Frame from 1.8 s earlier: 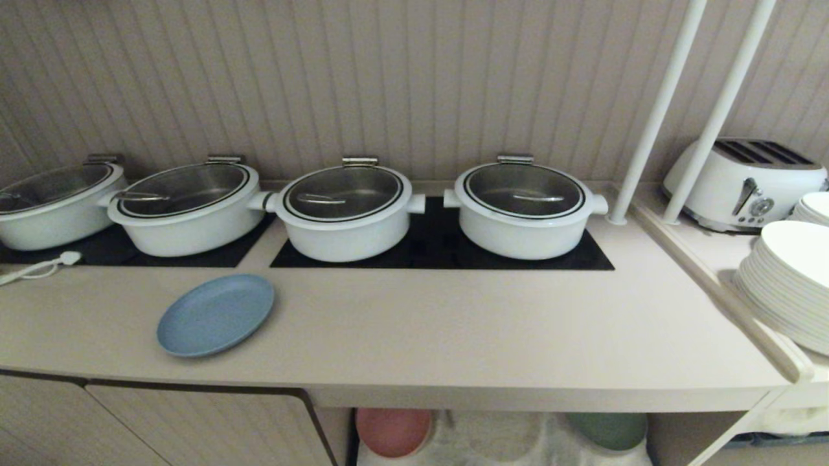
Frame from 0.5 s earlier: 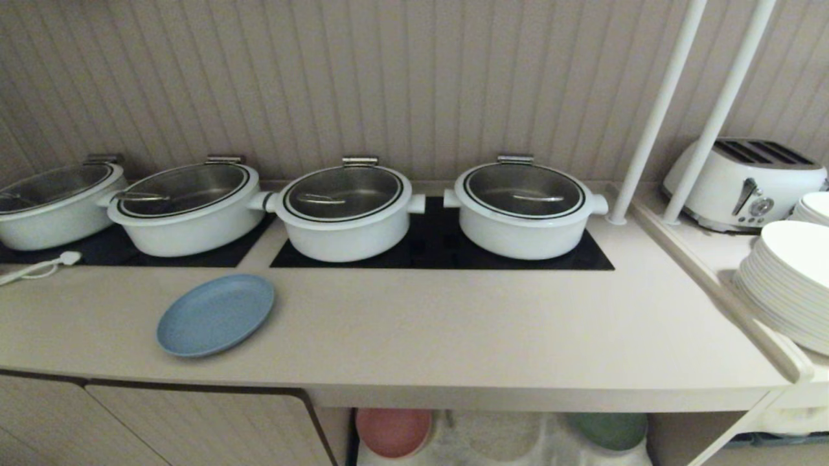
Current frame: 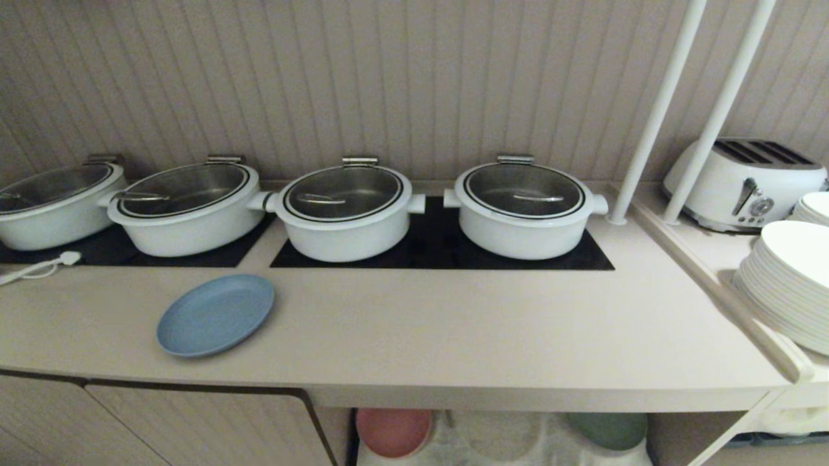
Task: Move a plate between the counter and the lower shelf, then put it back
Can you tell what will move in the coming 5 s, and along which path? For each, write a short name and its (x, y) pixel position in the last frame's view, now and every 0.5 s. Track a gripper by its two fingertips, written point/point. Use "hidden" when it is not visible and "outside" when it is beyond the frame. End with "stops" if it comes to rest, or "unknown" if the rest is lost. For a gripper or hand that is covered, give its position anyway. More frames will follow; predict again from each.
blue plate: (216, 316) (216, 316) (216, 316) (216, 316) (216, 316) (216, 316) (221, 317) (242, 319) (295, 320) (349, 321) (401, 322)

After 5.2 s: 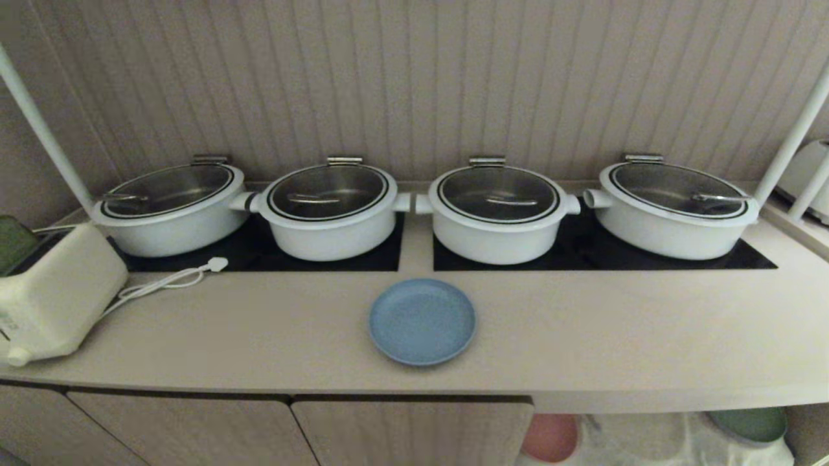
blue plate: (422, 322) (475, 322) (503, 321) stops
robot's right gripper: outside outside outside outside outside outside (766, 342)/(768, 341) (662, 339)/(665, 340) (598, 321)/(600, 322) (577, 324)/(579, 324) (565, 320)/(567, 320)

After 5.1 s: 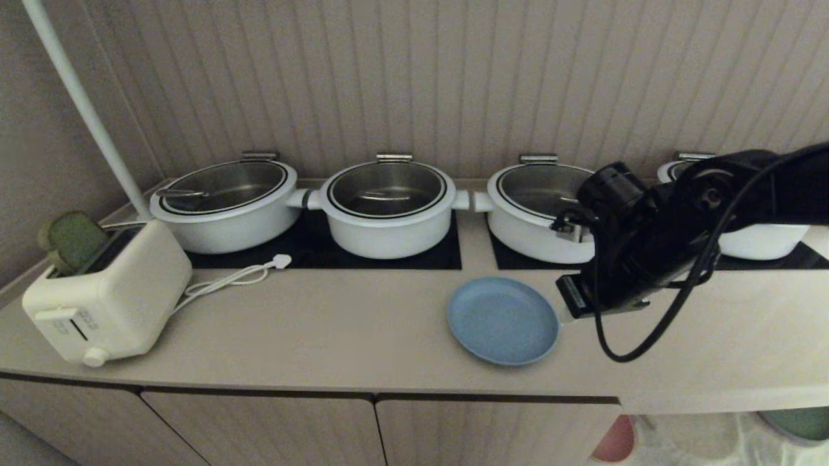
robot's right gripper: (565, 320)/(567, 320) (566, 324)/(568, 324) (557, 319)/(559, 319) (560, 320)/(562, 320) (545, 325)/(576, 321) (535, 328)/(579, 322) (524, 323)/(571, 317) (520, 324)/(570, 320) (520, 326)/(570, 322) (530, 323)/(558, 323) (542, 324)/(544, 324)

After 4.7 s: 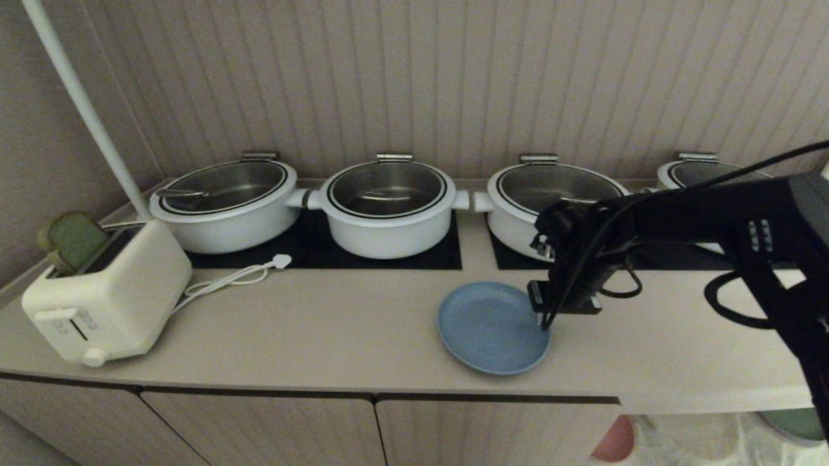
blue plate: (494, 328) (492, 329) (498, 330) (511, 339) (531, 354) (557, 372) (583, 393) (609, 414) (625, 427) (634, 438) (639, 451)
robot's right gripper: (543, 323)/(544, 323) (543, 323)/(544, 324) (547, 319)/(549, 319) (568, 330)/(570, 330) (590, 342)/(591, 342) (624, 361)/(626, 361) (667, 397)/(669, 397) (699, 439)/(702, 439) (717, 462)/(720, 462) outside outside

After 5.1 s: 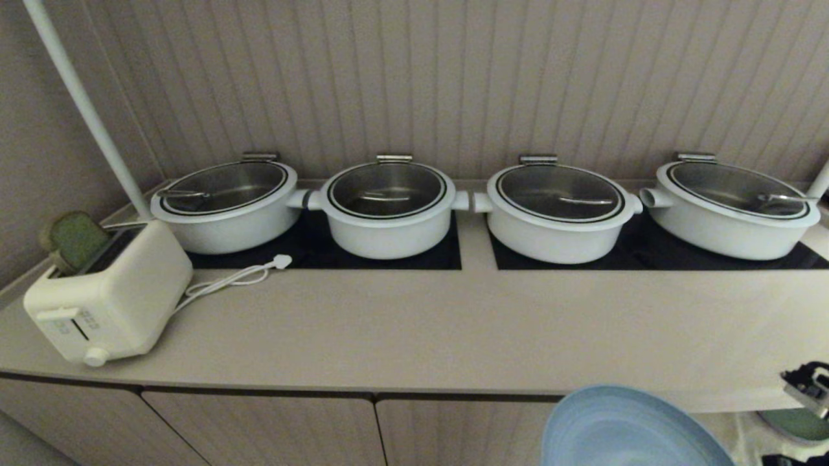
blue plate: (640, 453) (644, 457) (649, 462) stops

